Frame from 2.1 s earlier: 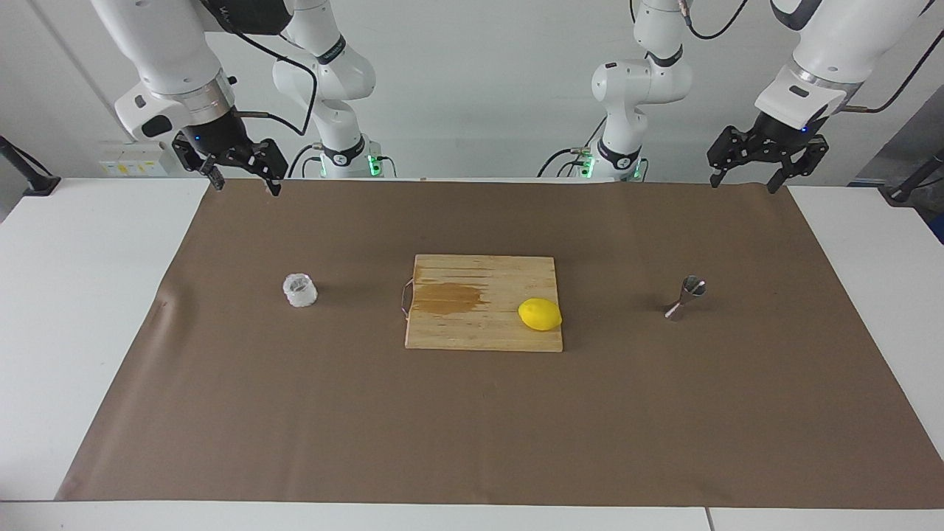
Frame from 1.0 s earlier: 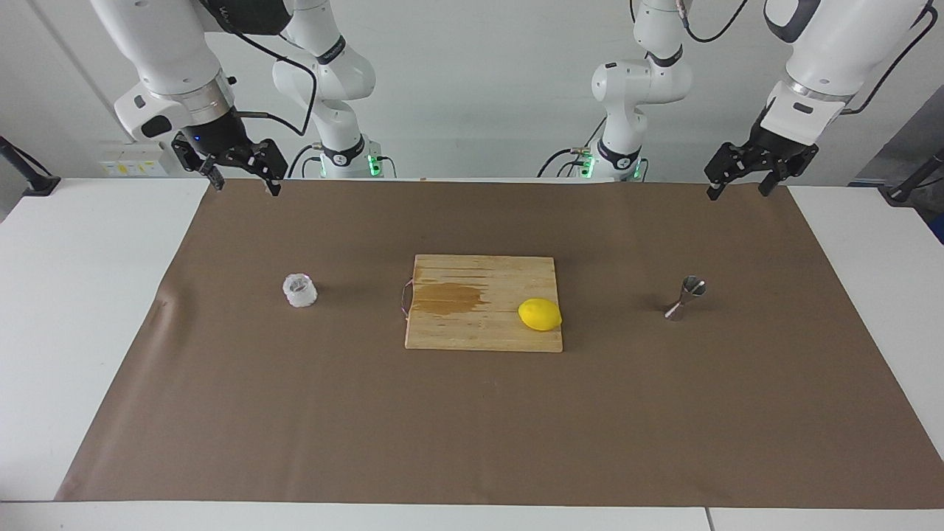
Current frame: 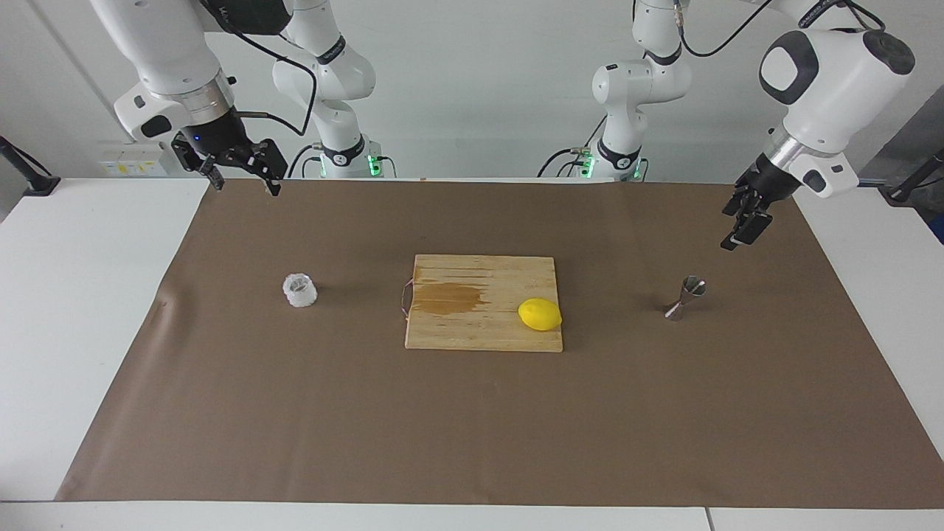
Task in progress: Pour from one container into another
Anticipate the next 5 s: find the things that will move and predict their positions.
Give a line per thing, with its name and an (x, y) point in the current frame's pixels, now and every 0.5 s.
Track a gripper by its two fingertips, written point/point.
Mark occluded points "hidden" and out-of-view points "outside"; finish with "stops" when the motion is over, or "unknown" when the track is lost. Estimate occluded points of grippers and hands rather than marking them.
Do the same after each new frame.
robot's left gripper: (729, 246)/(729, 215) (729, 292)/(724, 258) (717, 309)/(711, 274) (708, 310)/(703, 276) (702, 316)/(696, 283) (701, 316)/(695, 283) (696, 313)/(693, 289) (695, 311)/(692, 292) (692, 309)/(690, 290) stops
robot's right gripper: (222, 186)/(275, 191) (193, 187)/(244, 195) (198, 187)/(250, 195) (200, 188)/(252, 195) (213, 187)/(266, 193) stops

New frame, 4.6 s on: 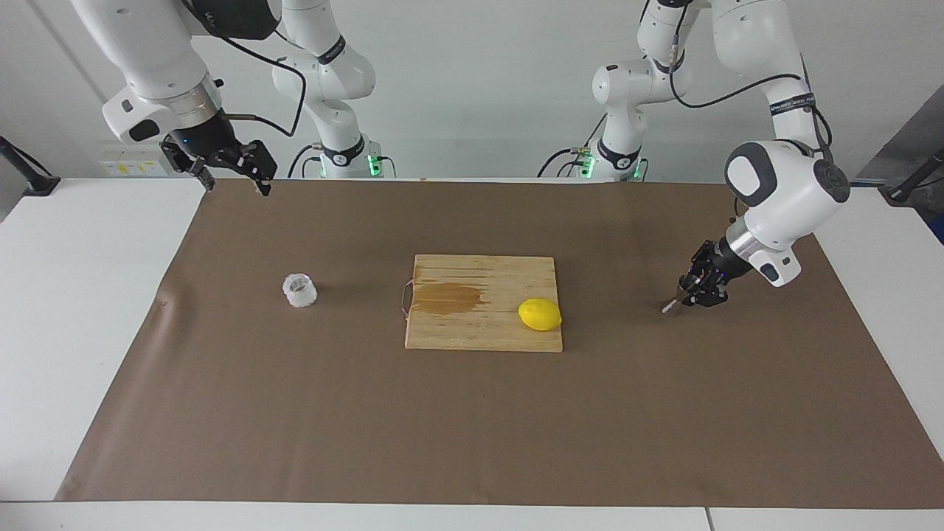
metal jigger: (681, 295) (682, 294) (670, 288) (618, 278) (531, 275) (469, 273) (450, 271) stops
robot's left gripper: (689, 305)/(687, 285) (689, 302)/(688, 288) (690, 294)/(690, 280) (625, 282)/(625, 266) (531, 273)/(531, 258) (463, 281)/(464, 266) (449, 280)/(451, 265) (448, 280)/(451, 266) (452, 288)/(457, 255) (485, 271)/(497, 238) (566, 268)/(587, 239)

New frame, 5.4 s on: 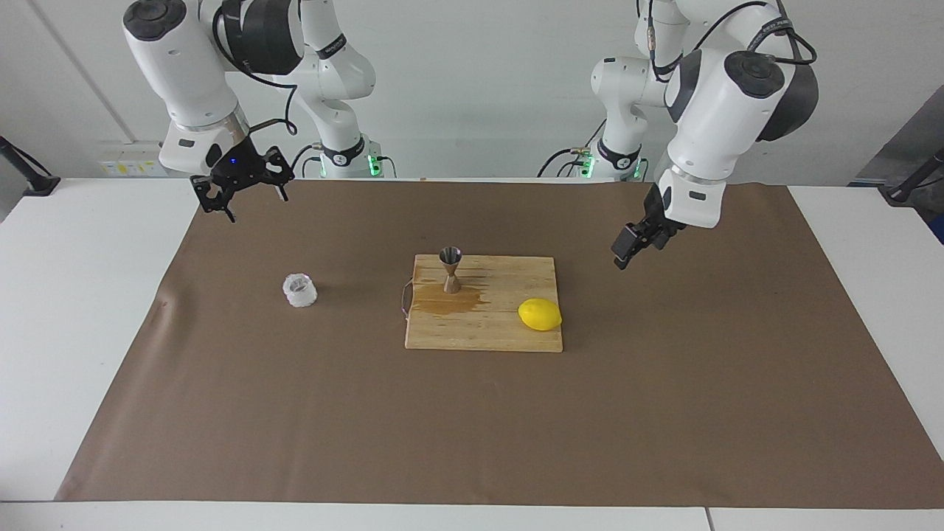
robot's left gripper: (623, 265)/(658, 247) (672, 253)/(719, 252) (708, 224)/(759, 227) (720, 192)/(773, 195) stops
robot's right gripper: (235, 218)/(283, 199) (259, 248)/(289, 216) (267, 280)/(282, 245) (278, 299)/(287, 265) (281, 299)/(287, 266) (292, 309)/(298, 277) (297, 312)/(303, 280) (301, 313)/(307, 281) (303, 309)/(307, 291) (307, 309)/(310, 292) (319, 310)/(322, 292)

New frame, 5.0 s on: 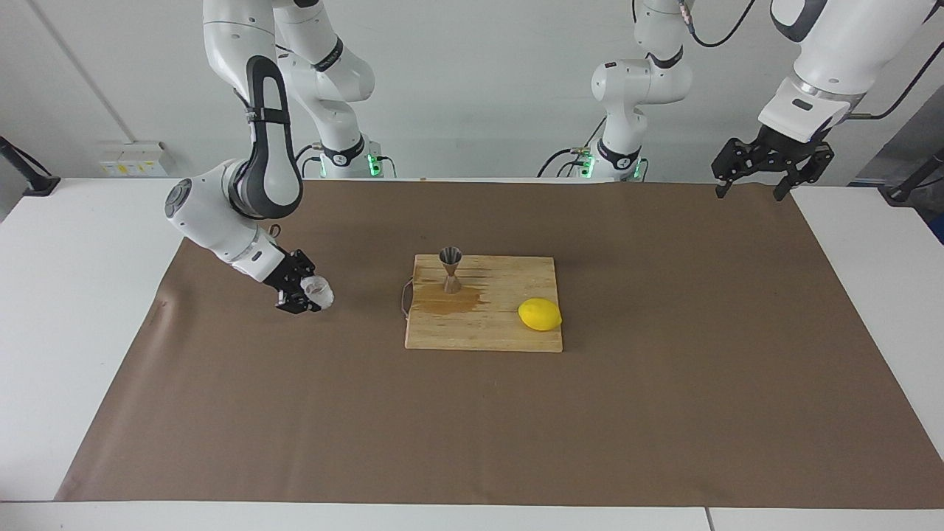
small clear cup: (317, 292) (331, 281) (349, 275) (372, 271) (394, 266) (409, 262) (418, 259) stops
robot's right gripper: (319, 310)/(322, 292) (335, 302)/(338, 283) (350, 293)/(354, 275) (373, 290)/(376, 270) (398, 283)/(400, 264) (412, 279)/(412, 261) (416, 278)/(416, 260) (420, 277)/(419, 260) (427, 275)/(423, 259) (429, 272)/(421, 257) (423, 274)/(415, 259)

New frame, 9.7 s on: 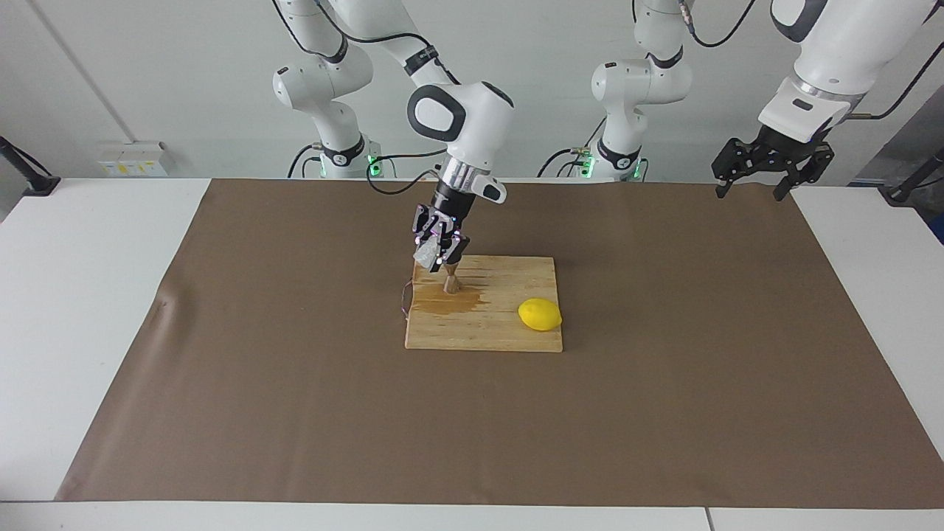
small clear cup: (429, 252) (429, 252) (429, 252) (429, 251) (421, 253) (409, 255) (390, 258) (364, 263) (339, 271) (322, 282) (305, 291)
robot's right gripper: (433, 272)/(420, 259) (434, 272)/(421, 259) (434, 271)/(422, 258) (433, 268)/(423, 255) (424, 269)/(416, 255) (409, 271)/(405, 255) (387, 274)/(385, 257) (357, 279)/(358, 260) (341, 288)/(342, 269) (326, 303)/(328, 286) (307, 308)/(309, 291)

